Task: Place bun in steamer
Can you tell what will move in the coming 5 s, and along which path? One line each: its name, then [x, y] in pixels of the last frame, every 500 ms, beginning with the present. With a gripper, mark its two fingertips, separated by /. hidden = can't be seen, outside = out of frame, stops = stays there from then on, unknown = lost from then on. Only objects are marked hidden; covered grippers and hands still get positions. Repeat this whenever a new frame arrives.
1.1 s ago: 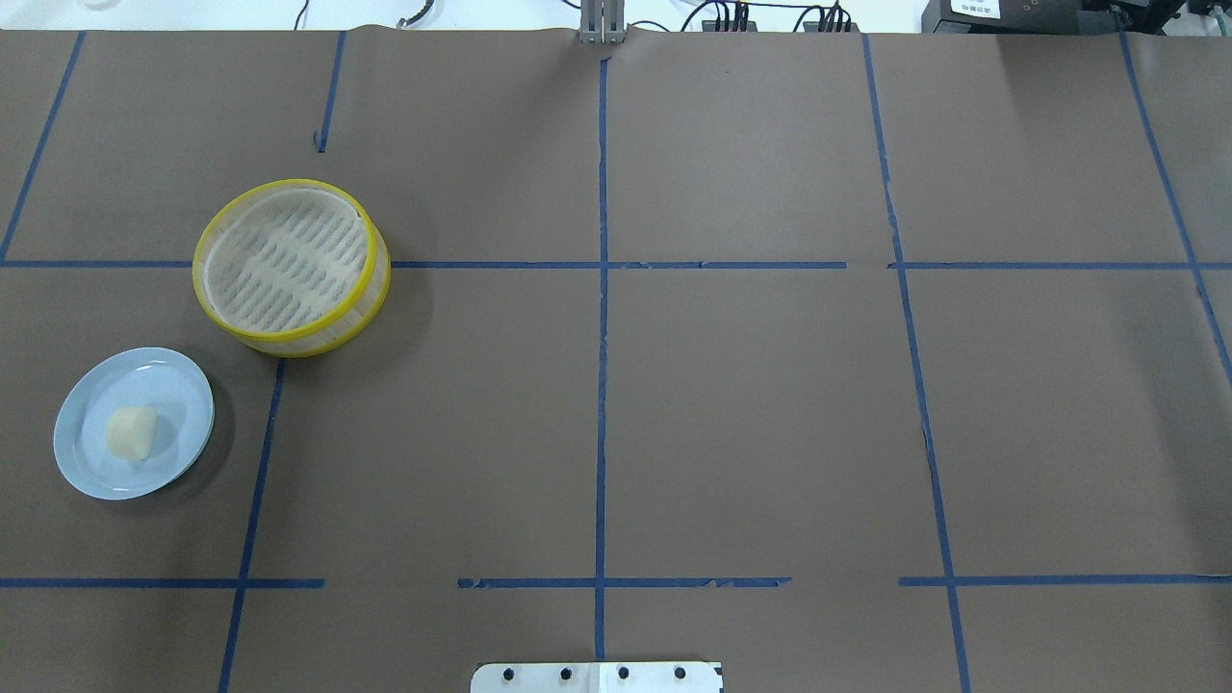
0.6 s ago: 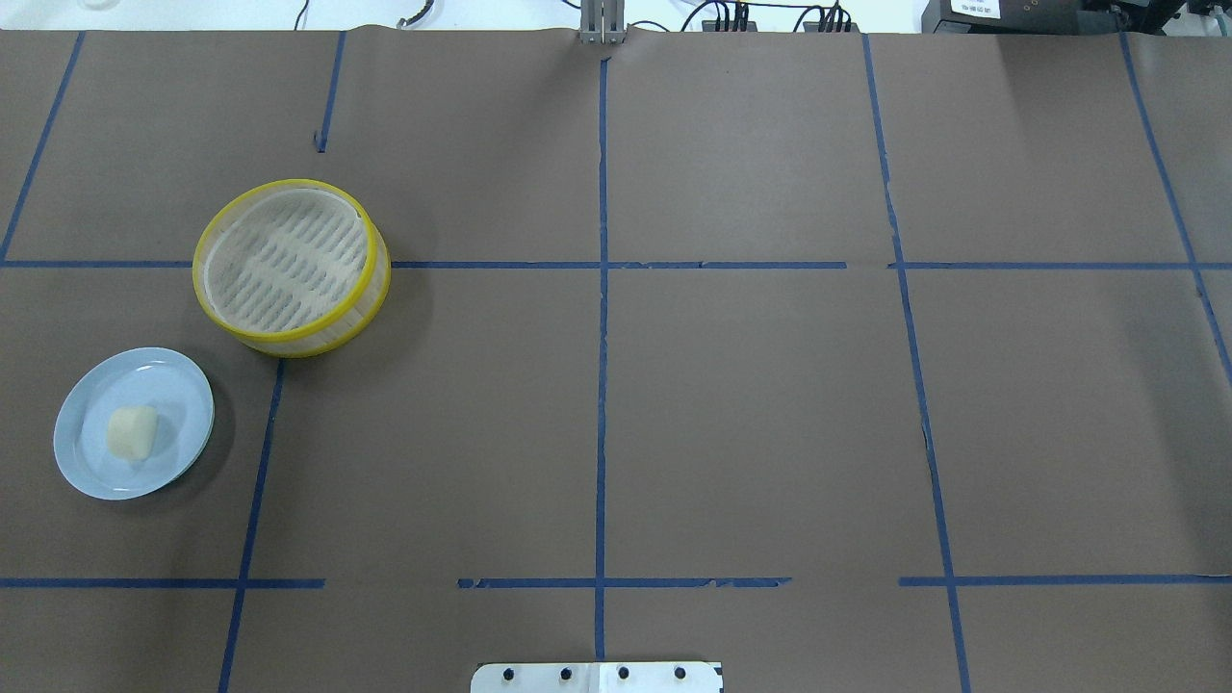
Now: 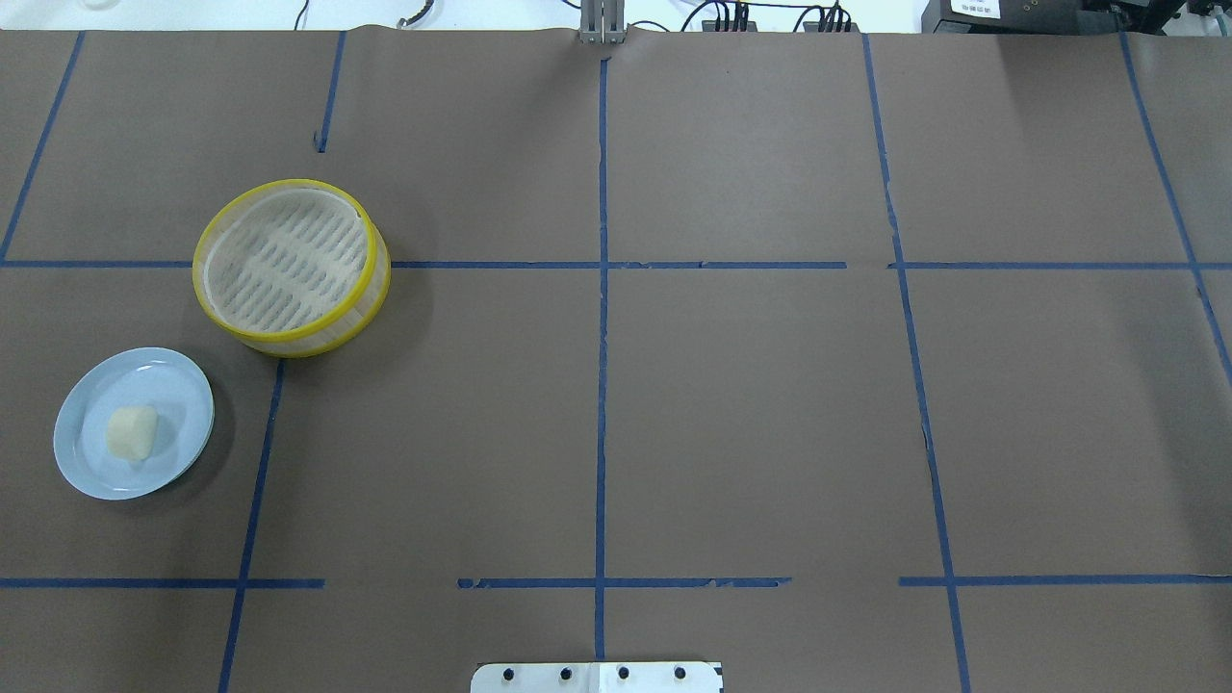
white bun: [131, 431] [131, 431] [131, 431] [131, 431] [131, 431] [131, 431] [131, 432] [134, 431] [156, 395] [213, 317] [262, 274]
robot's left gripper: outside outside outside/[51, 323] [64, 396]/[140, 391] [81, 415]/[157, 413] [94, 424]/[164, 423] [106, 428]/[159, 428] [125, 428]/[151, 428] [143, 402]/[165, 401] [218, 305]/[241, 303] [255, 273]/[277, 271]

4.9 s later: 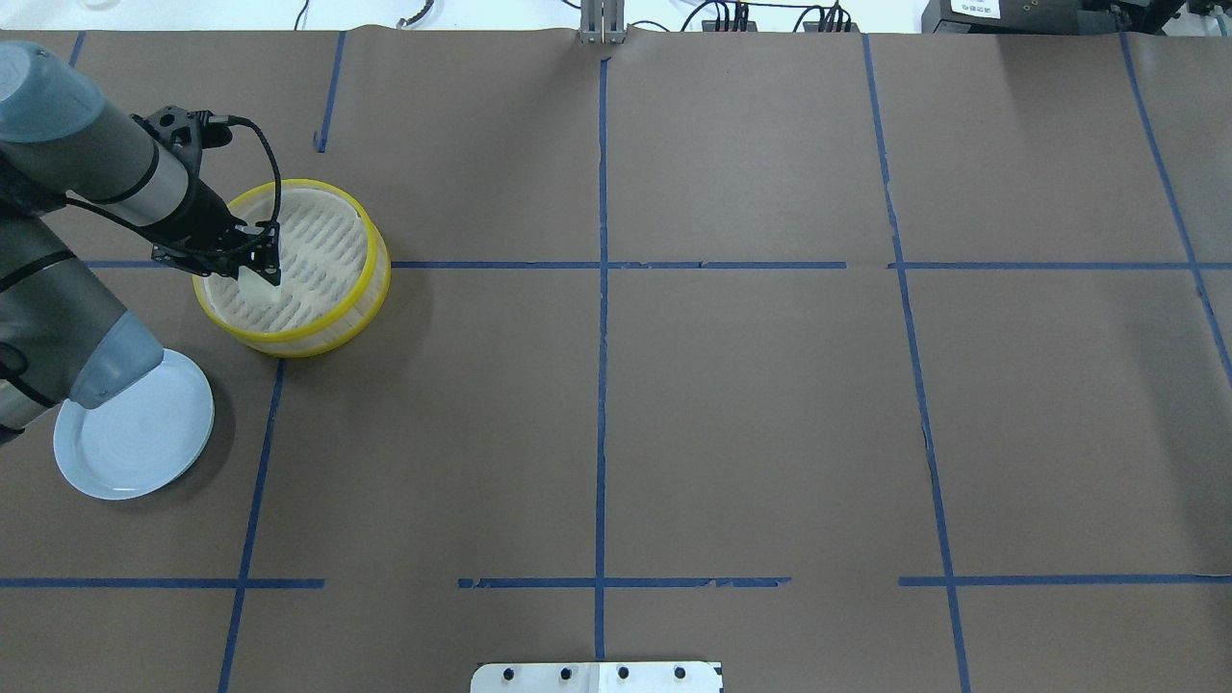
white bun: [258, 275] [273, 270] [282, 270] [286, 276] stops
robot's left gripper: [249, 279]/[272, 277] [264, 263]/[287, 262] [269, 270]/[294, 268] [272, 278]/[299, 276] [271, 281]/[304, 279] [179, 214]/[250, 206] outside outside outside outside outside

